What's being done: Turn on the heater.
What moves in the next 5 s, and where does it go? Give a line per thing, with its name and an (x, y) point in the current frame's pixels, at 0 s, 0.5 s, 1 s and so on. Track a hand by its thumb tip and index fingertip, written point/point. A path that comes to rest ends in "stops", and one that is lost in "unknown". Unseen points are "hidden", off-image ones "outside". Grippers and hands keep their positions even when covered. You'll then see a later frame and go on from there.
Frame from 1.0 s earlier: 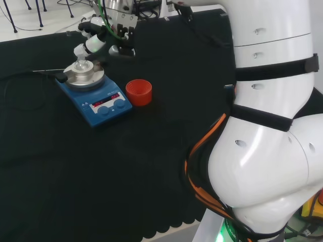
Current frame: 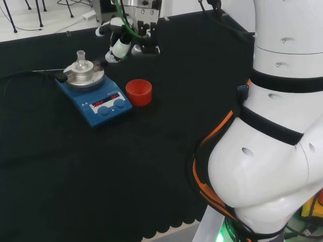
five-fingered robot hand: (110, 60)/(98, 34) (123, 74)/(105, 52) (131, 84)/(108, 67) (137, 93)/(109, 80) (136, 99)/(108, 89) (134, 103)/(106, 96) (132, 104)/(105, 99) (130, 105)/(103, 102) (128, 107)/(102, 105) (127, 108)/(101, 107) (126, 108)/(101, 108)

